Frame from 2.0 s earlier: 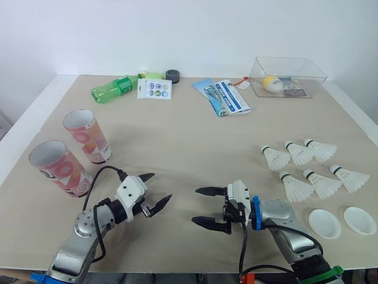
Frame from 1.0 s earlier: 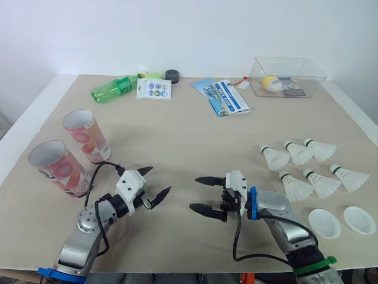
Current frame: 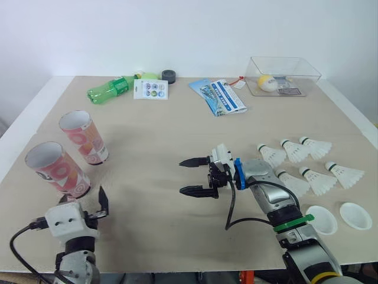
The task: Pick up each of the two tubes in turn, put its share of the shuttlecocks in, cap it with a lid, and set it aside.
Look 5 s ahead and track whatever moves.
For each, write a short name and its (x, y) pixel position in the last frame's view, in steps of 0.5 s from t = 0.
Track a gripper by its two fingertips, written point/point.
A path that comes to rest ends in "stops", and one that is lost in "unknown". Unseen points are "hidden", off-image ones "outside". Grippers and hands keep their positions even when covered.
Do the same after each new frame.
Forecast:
pink patterned tube: (58, 170) (56, 169) (55, 169) (56, 168) (56, 168) (69, 168) (117, 169) (164, 168) (188, 171) (194, 170) (201, 169)
white shuttlecock: (291, 183) (291, 183) (291, 183) (291, 183) (291, 183) (292, 183) (293, 184) (295, 185) (297, 186) stops
white shuttlecock: (270, 155) (270, 155) (270, 155) (270, 155) (270, 155) (271, 155) (272, 155) (274, 156) (276, 157) (278, 158) (279, 158)
white shuttlecock: (317, 180) (317, 180) (317, 180) (317, 180) (317, 180) (317, 181) (319, 181) (321, 183) (324, 184) (325, 185) (327, 185)
left gripper: (67, 192)/(101, 186) (62, 187)/(94, 182) (58, 183)/(89, 179) (59, 180)/(90, 176) (61, 180)/(88, 176) (71, 179)/(96, 180) (112, 175)/(133, 190) (156, 173)/(164, 195) (172, 176)/(176, 196) (178, 175)/(181, 194) (183, 173)/(187, 193)
right gripper: (179, 164)/(180, 191) (180, 164)/(180, 191) (181, 164)/(180, 191) (182, 165)/(181, 192) (182, 165)/(181, 192) (183, 164)/(181, 191) (188, 160)/(186, 187) (202, 161)/(197, 186) (226, 162)/(215, 183) (254, 173)/(238, 189) (282, 184)/(261, 194)

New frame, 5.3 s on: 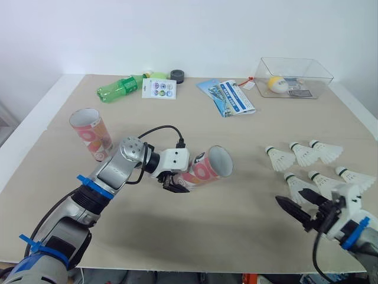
pink patterned tube: (204, 169) (202, 166) (199, 162) (197, 155) (197, 152) (197, 152) (197, 151) stops
white shuttlecock: (300, 188) (296, 185) (291, 171) (275, 131) (231, 133) (212, 142) (205, 146) (202, 145) stops
white shuttlecock: (280, 159) (279, 158) (278, 158) (277, 157) (280, 155) (281, 156) (281, 157) (279, 156) (279, 156) (278, 154) (274, 148)
left gripper: (187, 172)/(190, 192) (185, 170)/(189, 189) (184, 166)/(188, 185) (182, 160)/(187, 179) (182, 159)/(186, 178) (182, 159)/(186, 177) (183, 158)/(187, 176) (182, 157)/(187, 176) stops
right gripper: (298, 191)/(275, 197) (294, 188)/(279, 190) (286, 177)/(281, 178) (270, 139)/(266, 143) (234, 135)/(230, 143) (223, 116)/(223, 149) (268, 126)/(256, 154) (282, 157)/(261, 167) (282, 159)/(259, 163) (273, 156)/(261, 158) (266, 146)/(260, 149)

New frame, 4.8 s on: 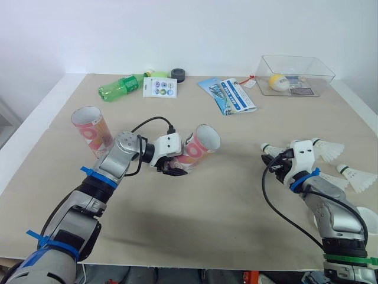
white shuttlecock: (277, 153) (267, 148) (254, 155) (256, 154) (259, 155) (260, 145) (256, 119) (245, 115) (230, 127) (215, 138) (210, 144)
white shuttlecock: (329, 183) (329, 184) (331, 185) (329, 183) (330, 183) (330, 183) (330, 183) (331, 184) (333, 185) (336, 186) (336, 187)
white round lid: (330, 223) (330, 224) (332, 225) (331, 224) (331, 224) hidden (331, 224) (332, 225) (334, 227) (336, 229) (337, 229)
right gripper: (267, 154)/(262, 156) (262, 142)/(252, 149) (253, 143)/(235, 159) (249, 157)/(231, 166) (258, 151)/(236, 157) (261, 142)/(242, 146) (262, 123)/(252, 126) (273, 122)/(264, 126) (290, 134)/(276, 140) (307, 145)/(288, 153) (318, 158)/(296, 165)

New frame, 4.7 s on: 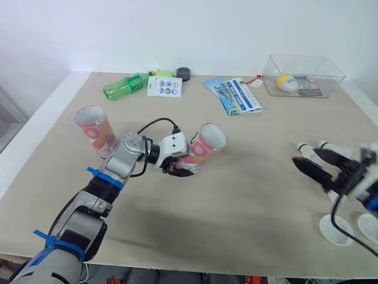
pink patterned tube: (202, 149) (204, 151) (206, 153) (208, 156) (209, 155) (210, 154) (210, 153) (209, 153) stops
white shuttlecock: (209, 143) (210, 145) (212, 147) (214, 149) (216, 148) (217, 148) (217, 147) hidden hidden hidden hidden
white shuttlecock: (337, 187) (336, 186) (335, 186) (335, 185) (300, 161) (264, 137) (242, 129) (222, 142) (217, 144) hidden hidden
left gripper: (189, 155)/(194, 174) (191, 157)/(196, 176) (193, 160)/(198, 179) (196, 162)/(200, 181) (196, 161)/(201, 180) (197, 161)/(202, 180) (198, 160)/(203, 179) stops
right gripper: (314, 150)/(292, 159) (320, 164)/(298, 169) (327, 178)/(303, 179) (334, 192)/(309, 189) (299, 167)/(282, 168) (265, 142)/(256, 147) (244, 130)/(239, 144) (230, 108)/(231, 143) (210, 128)/(212, 139) (205, 138)/(207, 142) (203, 143)/(205, 146)

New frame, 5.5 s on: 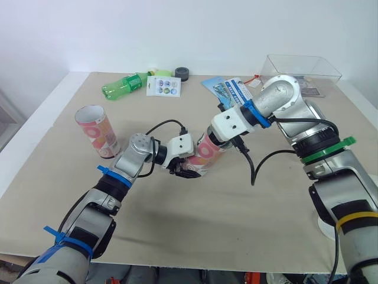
pink patterned tube: (207, 151) (208, 149) (210, 149) (211, 160) (214, 162) (217, 163) (219, 164) (219, 164) (220, 164) stops
white shuttlecock: hidden hidden (212, 143) (212, 154) (215, 156) (219, 158) (221, 159) (221, 159) (222, 159) (222, 156) (222, 155)
white round lid: (335, 227) (336, 228) (336, 228) (335, 226) (337, 227) (339, 229) (339, 230) (333, 224) (306, 195) (277, 145) (243, 129)
left gripper: (196, 157)/(201, 176) (198, 155)/(205, 174) (202, 156)/(210, 175) (207, 165)/(217, 184) (210, 167)/(219, 186) (212, 169)/(221, 188) stops
right gripper: (201, 147)/(203, 150) (225, 124)/(226, 128) (245, 113)/(246, 117) (256, 143)/(255, 148) (286, 174)/(282, 185) (316, 204)/(309, 222) (332, 221)/(324, 241) (325, 224)/(320, 233) (303, 203)/(301, 207) (280, 156)/(279, 160) (250, 140)/(252, 144)

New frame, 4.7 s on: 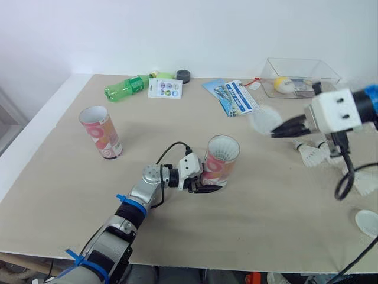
white round lid: (266, 120) (228, 136) (224, 141) (224, 146) (226, 143) (224, 146) (222, 146) (220, 146) (219, 145) stops
right gripper: (270, 132)/(271, 136) (236, 146)/(239, 150) (233, 150)/(235, 153) (233, 155)/(236, 159) (234, 153)/(237, 156) (233, 154)/(236, 157) (227, 140)/(239, 157) (220, 140)/(227, 152) (213, 141)/(215, 147) (209, 141)/(209, 145) (209, 141)/(210, 146)

